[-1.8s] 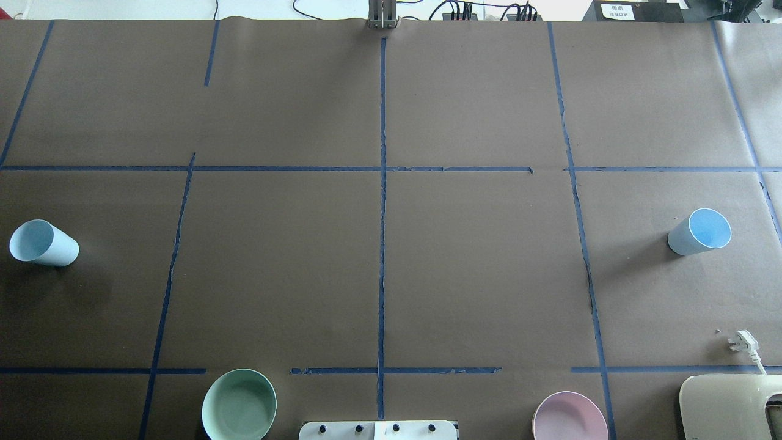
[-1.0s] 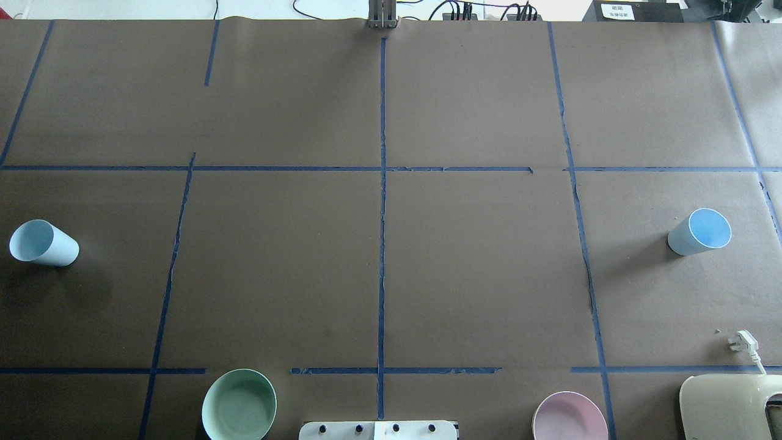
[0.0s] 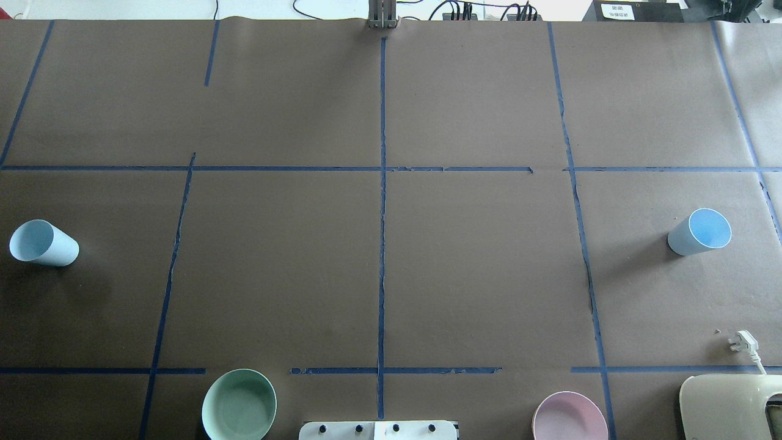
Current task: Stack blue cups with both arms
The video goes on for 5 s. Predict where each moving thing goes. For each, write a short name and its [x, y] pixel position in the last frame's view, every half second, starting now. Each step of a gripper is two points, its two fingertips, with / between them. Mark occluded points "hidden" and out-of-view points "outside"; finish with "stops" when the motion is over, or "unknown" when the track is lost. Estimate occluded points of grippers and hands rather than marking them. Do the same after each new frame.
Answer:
pale blue cup: [44, 243] [44, 243] [44, 243] [44, 243] [43, 244] [81, 222] [183, 200] [321, 204] [377, 222] [381, 228] [380, 229]
robot's left gripper: outside outside/[12, 214] outside/[35, 237] [2, 247]/[41, 248] [28, 249]/[31, 249] [59, 237]/[61, 237] [170, 185]/[171, 185] [305, 205]/[307, 206] [364, 225]/[366, 225] [361, 233]/[375, 234] [316, 209]/[365, 214]

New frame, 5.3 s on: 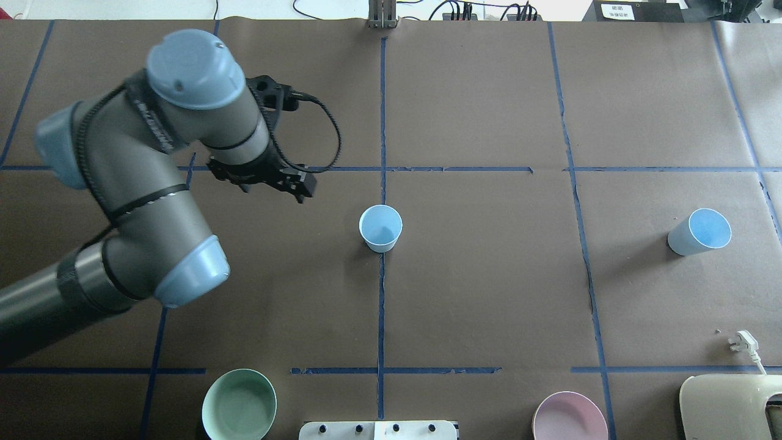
blue cup: [700, 232] [700, 232] [700, 232] [700, 232] [700, 232] [700, 232] [701, 232] [703, 232] [677, 218] [574, 181] [473, 183]
robot's left gripper: [255, 189]/[304, 199] [58, 140]/[102, 158] outside outside stops
robot's right gripper: outside outside outside outside [740, 204]/outside [712, 221]/[754, 218] [703, 235]/[741, 231] [712, 234]/[717, 233] [684, 213]/[686, 213] [569, 180]/[571, 180] [454, 193]/[456, 193]

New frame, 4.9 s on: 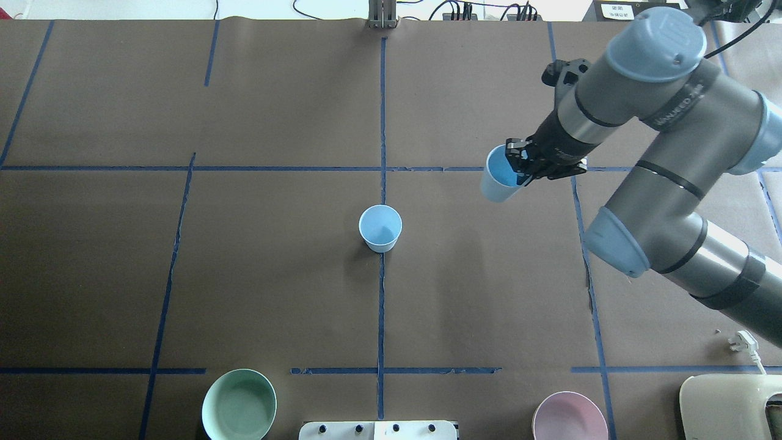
blue cup: [505, 174] [397, 204] [378, 213] [376, 220] [378, 224] stops
robot's right gripper: [484, 185]/[486, 185] [409, 213]/[411, 214] [392, 218]/[393, 218] [397, 223]/[399, 223] [393, 226]/[402, 229] [382, 211]/[426, 224] [478, 163]/[527, 166] [660, 149]/[705, 141] outside outside outside

